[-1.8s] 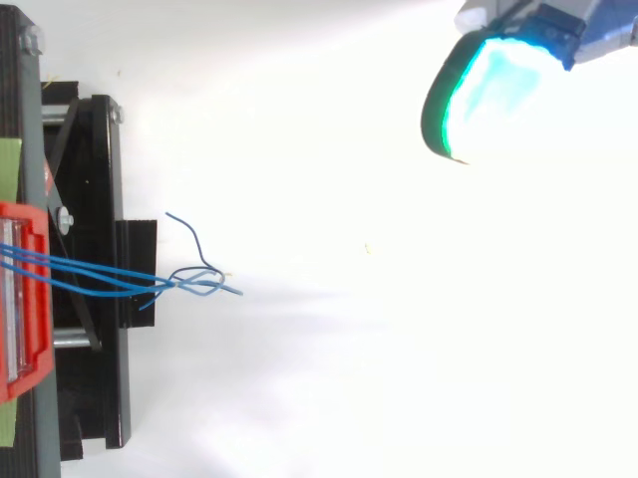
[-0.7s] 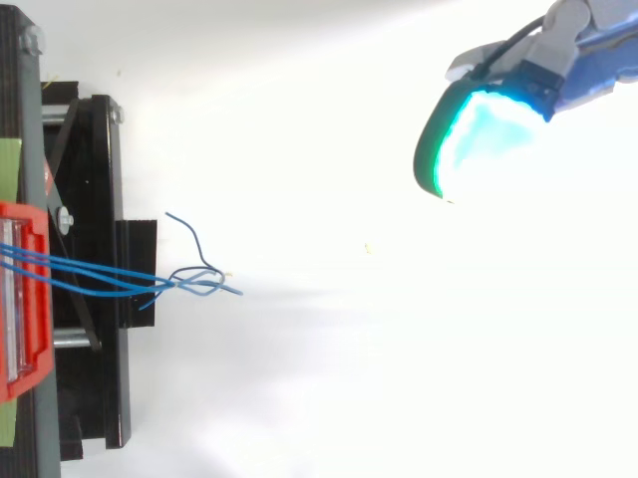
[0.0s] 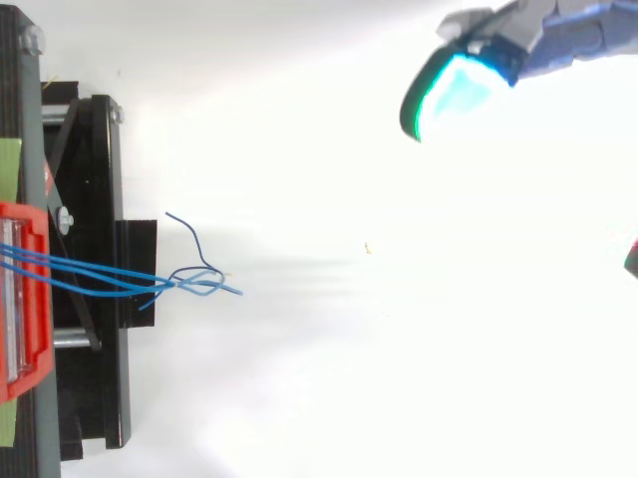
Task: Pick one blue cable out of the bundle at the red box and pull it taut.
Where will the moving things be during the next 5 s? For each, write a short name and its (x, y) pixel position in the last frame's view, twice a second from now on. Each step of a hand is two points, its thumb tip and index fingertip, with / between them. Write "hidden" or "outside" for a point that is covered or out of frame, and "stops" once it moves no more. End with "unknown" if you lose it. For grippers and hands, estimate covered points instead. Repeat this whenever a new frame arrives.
blue cable: (135, 275) (135, 275) (135, 275) (135, 275) (135, 274) (139, 276) (146, 284) (156, 285) (161, 291) (165, 300) (169, 308)
blue cable: (130, 286) (130, 286) (130, 286) (130, 286) (130, 286) (136, 287) (144, 293) (153, 295) (158, 300) (162, 305) (165, 310)
blue cable: (125, 294) (125, 294) (125, 294) (125, 294) (125, 294) (130, 297) (138, 301) (148, 303) (152, 310) (155, 318) (158, 327)
robot hand: (628, 249)/(434, 142) (424, 249)/(304, 151) (249, 304)/(175, 233) (201, 329)/(126, 259) (184, 351)/(146, 293) (172, 334)/(154, 305) (173, 341)/(160, 314) (193, 357)/(176, 319) (196, 362)/(182, 322) (194, 363)/(185, 325) (192, 364)/(187, 328)

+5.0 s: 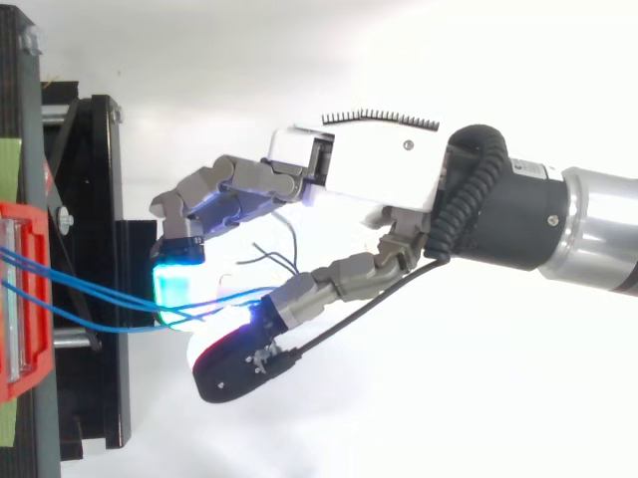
blue cable: (169, 308) (163, 292) (169, 296) (167, 296) (173, 287) (179, 282) (179, 284) (179, 285) (175, 284) (170, 284) (169, 286)
blue cable: (165, 310) (161, 299) (165, 302) (165, 299) (171, 296) (179, 294) (179, 298) (179, 303) (176, 296) (172, 290) (173, 300)
blue cable: (158, 327) (155, 317) (159, 322) (159, 325) (165, 326) (174, 320) (174, 321) (174, 326) (171, 322) stops
robot hand: (192, 364)/(187, 328) (181, 341)/(188, 321) (183, 344)/(188, 323) (193, 349)/(191, 316) (198, 347)/(204, 313) (199, 344)/(203, 308) (200, 345)/(201, 310) (205, 354)/(199, 311) (194, 332)/(198, 309) (182, 311)/(198, 308) (185, 318)/(197, 308)

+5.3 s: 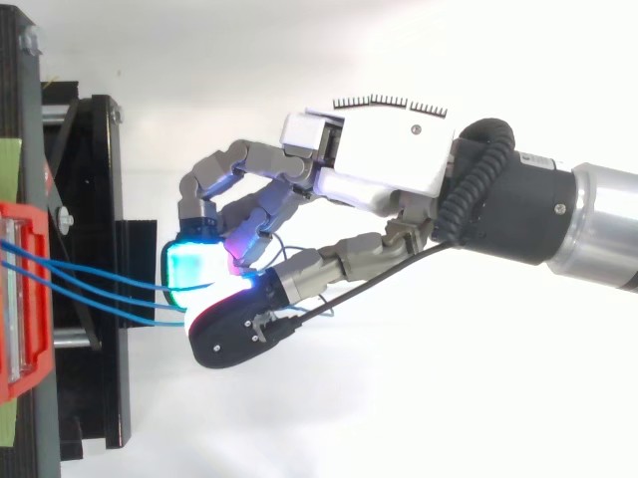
blue cable: (169, 288) (165, 288) (163, 290) (159, 291) (158, 283) (158, 279) (158, 277) (161, 271) (165, 260) (167, 249) (167, 240)
blue cable: (173, 308) (165, 300) (163, 300) (159, 303) (159, 302) (159, 304) (159, 304) (160, 301) (161, 304) stops
blue cable: (167, 324) (159, 324) (157, 323) (155, 323) (154, 325) stops
robot hand: (188, 327)/(197, 308) (199, 347)/(195, 311) (203, 355)/(190, 312) (196, 350)/(185, 312) (179, 318)/(189, 312) (178, 315)/(190, 312) (183, 315)/(196, 312) (204, 313)/(217, 311) (230, 307)/(242, 306) (238, 297)/(248, 296) (230, 289)/(239, 286)

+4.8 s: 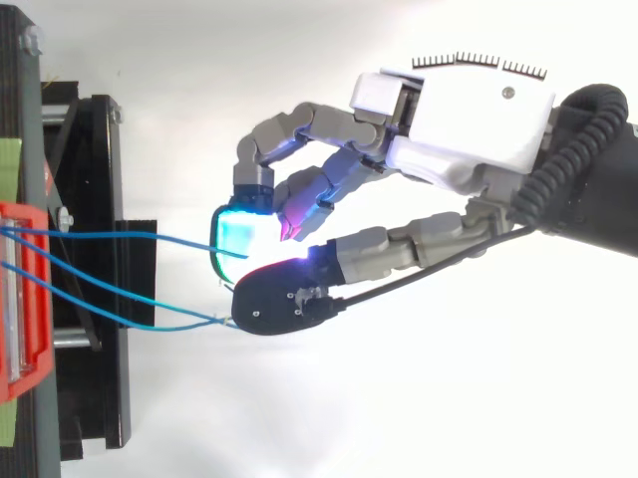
blue cable: (167, 239) (166, 241) (165, 241) (164, 238) (163, 237) (161, 234) (161, 229) (161, 230) (161, 225) stops
blue cable: (155, 329) (154, 329) (154, 330) (152, 331) (152, 332) (152, 333) (152, 329) (152, 325) (152, 322) (152, 317) (153, 312)
robot hand: (235, 287)/(245, 285) (221, 293)/(230, 287) (220, 292)/(229, 286) (215, 288)/(223, 285) (210, 287)/(217, 285) (204, 283)/(209, 282) (202, 276)/(205, 276) (201, 274)/(203, 275) (198, 266)/(203, 269) (197, 260)/(204, 263) (199, 264)/(206, 261)

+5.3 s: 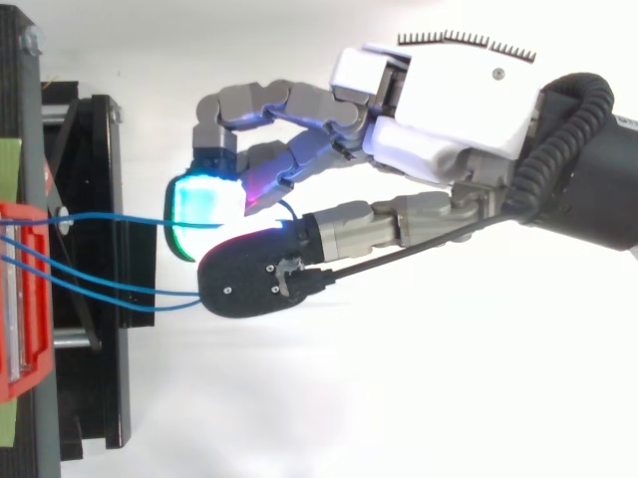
blue cable: (163, 222) (163, 222) (163, 222) (163, 221) (163, 219) (163, 216) (163, 216) (163, 212) (163, 209) (163, 214) (163, 218)
robot hand: (200, 266)/(207, 260) (199, 263)/(207, 260) (197, 259)/(206, 260) (195, 254)/(206, 260) (193, 249)/(206, 260) (192, 245)/(206, 259) (191, 245)/(206, 259) (191, 241)/(206, 259) stops

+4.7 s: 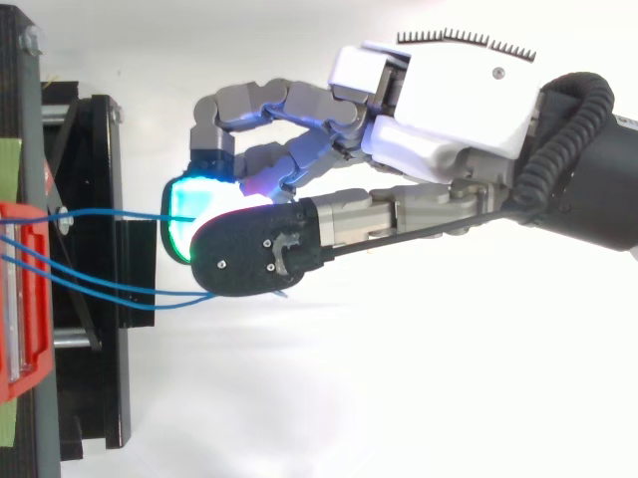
blue cable: (163, 217) (163, 218) (163, 223) (163, 230) (163, 235) (163, 242) (163, 244) (163, 243) (172, 241) (182, 238) (192, 235)
blue cable: (158, 292) (158, 293) (158, 291) (158, 288) (158, 294) (158, 296) (158, 296) (158, 297) (165, 290) (174, 279) (183, 269)
blue cable: (154, 307) (154, 308) (154, 306) (154, 304) (154, 310) (154, 311) (154, 312) (154, 313) (150, 323) (145, 335) (141, 346)
robot hand: (194, 242)/(204, 261) (189, 235)/(204, 262) (187, 239)/(203, 263) (188, 247)/(202, 266) (188, 255)/(201, 273) (189, 264)/(202, 281) (190, 267)/(205, 284) (190, 266)/(207, 285) (232, 260)/(247, 274) (285, 252)/(297, 262) (337, 244)/(347, 249)

